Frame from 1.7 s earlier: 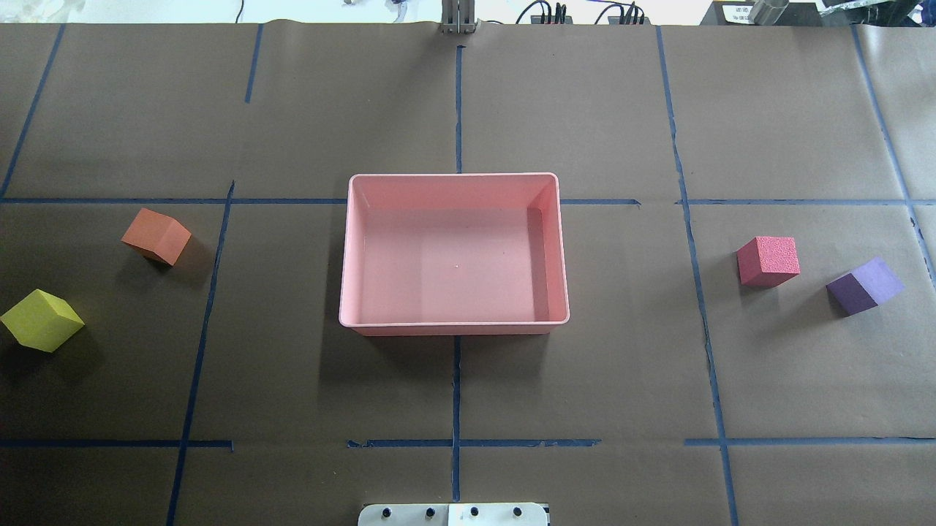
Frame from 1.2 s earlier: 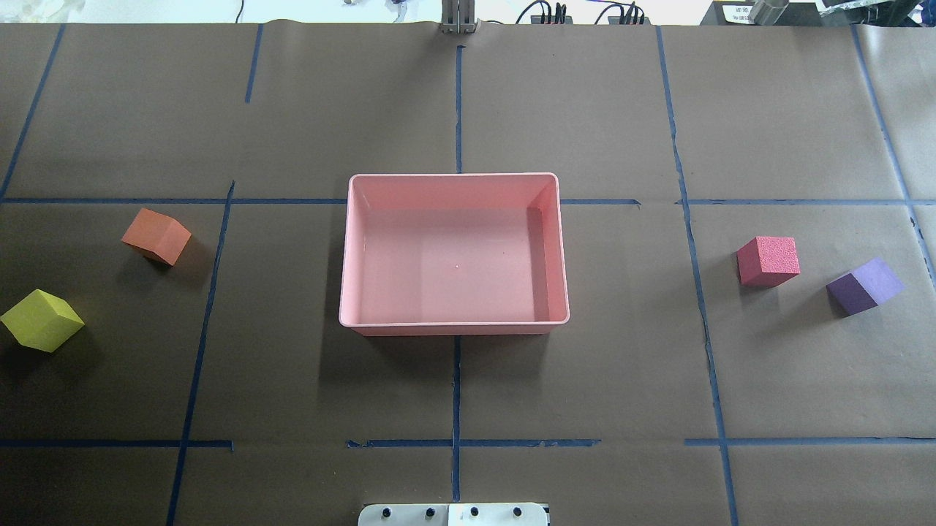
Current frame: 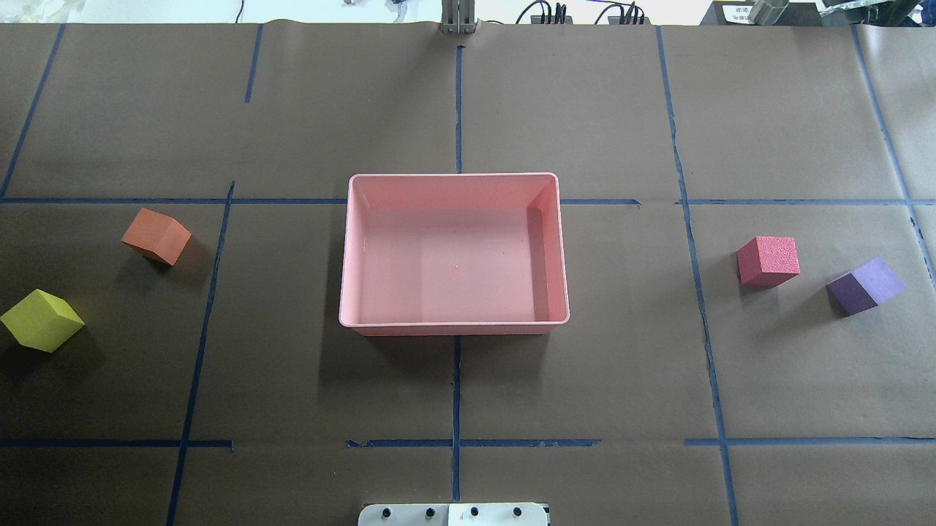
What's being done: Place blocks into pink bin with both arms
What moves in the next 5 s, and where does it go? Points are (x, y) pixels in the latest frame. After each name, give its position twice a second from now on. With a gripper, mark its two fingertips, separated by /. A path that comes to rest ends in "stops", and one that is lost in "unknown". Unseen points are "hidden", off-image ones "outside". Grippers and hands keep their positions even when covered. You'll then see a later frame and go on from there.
purple block: (864, 286) (864, 286) (864, 286) (864, 286) (864, 286) (864, 286) (858, 279) (822, 258) (725, 255) (607, 273) (531, 286)
robot's right gripper: outside outside outside (899, 291)/outside (869, 296)/(908, 272) (853, 301)/(886, 278) (843, 292)/(868, 274) (817, 271)/(844, 252) (698, 265)/(730, 256) (562, 282)/(601, 282) (506, 286)/(545, 290)

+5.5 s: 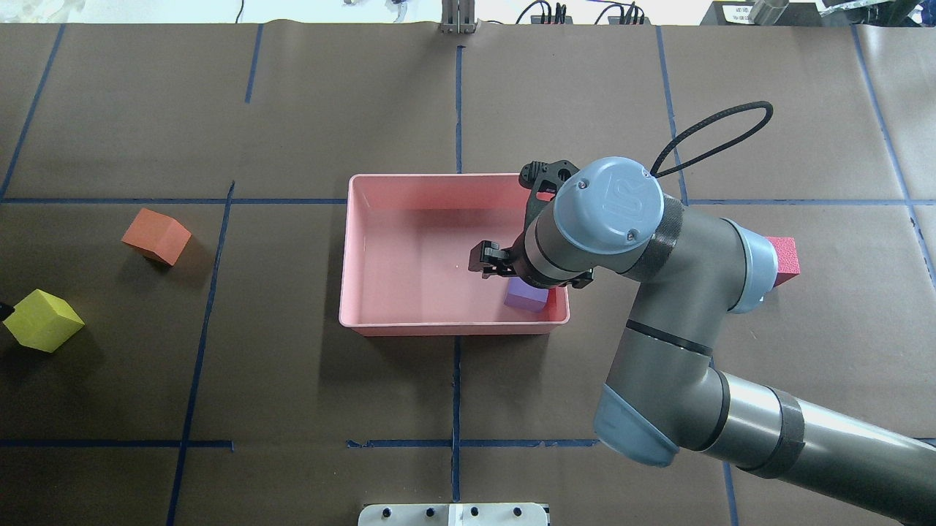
yellow block: (42, 320) (42, 320) (42, 320) (45, 321) (71, 308) (154, 280) (259, 248) (376, 273) (402, 280) (429, 286) (429, 286)
robot's left gripper: outside/(2, 313) outside/(32, 321) (16, 299)/(51, 332) (28, 313)/(56, 341) (57, 307)/(79, 327) (117, 270)/(143, 284) (252, 255)/(288, 262) (361, 279)/(398, 282) (388, 286)/(422, 288) (384, 284)/(434, 285) (386, 283)/(436, 284)
robot's right gripper: (488, 273)/(546, 282) (487, 271)/(545, 281) (488, 272)/(547, 282) (488, 268)/(547, 278) (529, 257)/(590, 269) (590, 258)/(651, 272) (624, 244)/(685, 259) (675, 238)/(737, 252) (722, 242)/(786, 247) (747, 233)/(805, 232) (742, 237)/(797, 239)

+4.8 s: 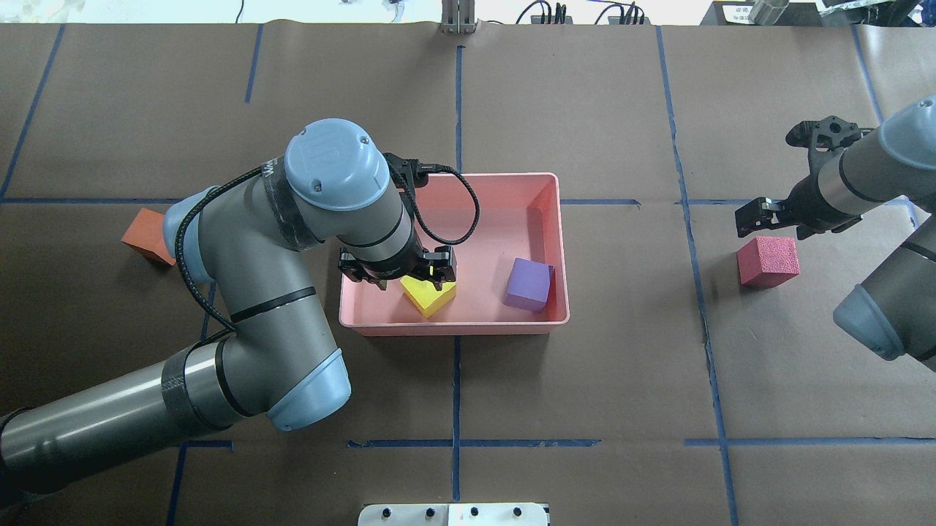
pinkish-red block: (768, 262) (768, 262) (768, 262) (768, 262) (714, 245) (610, 232) (509, 229) (481, 225) stops
robot's left gripper: (385, 283)/(436, 284) (387, 283)/(437, 283) (385, 282)/(438, 282) (357, 271)/(412, 270) (289, 242)/(343, 237) (181, 223)/(230, 220) (104, 223)/(153, 227) (90, 227)/(138, 235) (88, 230)/(131, 247) (116, 219)/(156, 237) (124, 211)/(170, 228)
robot's right gripper: (741, 233)/(796, 235) (748, 242)/(802, 245) (747, 255)/(801, 257) (735, 270)/(783, 271) (709, 253)/(744, 252) (591, 234)/(627, 241) (490, 231)/(525, 243) (469, 221)/(515, 236) (495, 195)/(549, 215) (616, 214)/(670, 230) (671, 234)/(725, 247)

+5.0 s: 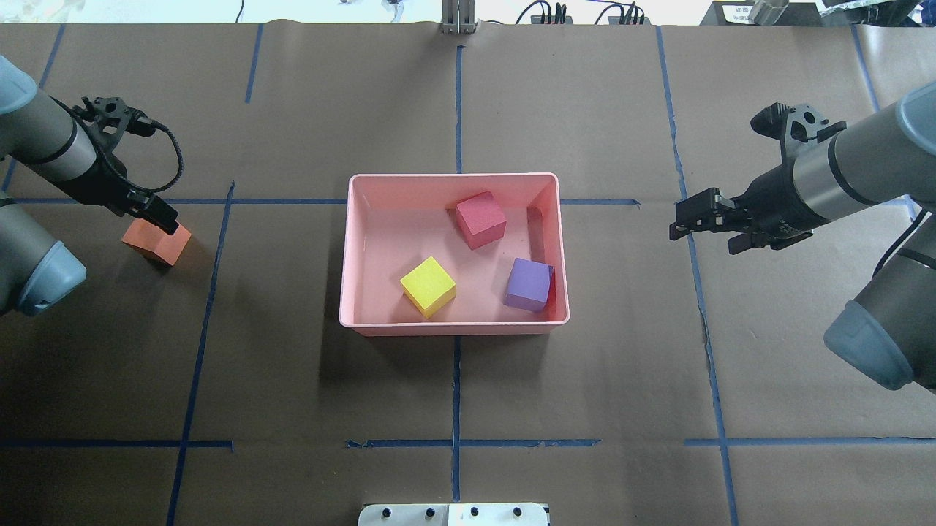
orange block: (156, 237) (156, 237) (161, 237) (197, 224) (270, 201) (333, 216) (396, 231) stops
robot's left gripper: (124, 211)/(170, 228) (125, 222)/(172, 239) (144, 237)/(188, 254) (182, 228)/(210, 238) (293, 206)/(325, 206) (367, 211)/(401, 210) (367, 212)/(411, 212) (287, 189)/(341, 186) (130, 199)/(186, 201) outside outside
robot's right gripper: (671, 234)/(725, 247) (673, 236)/(728, 248) (673, 236)/(728, 249) (673, 236)/(728, 249) (681, 236)/(735, 249) (699, 241)/(753, 252) (704, 243)/(759, 253) (740, 238)/(795, 245) (827, 235)/(884, 235) (926, 247)/outside outside

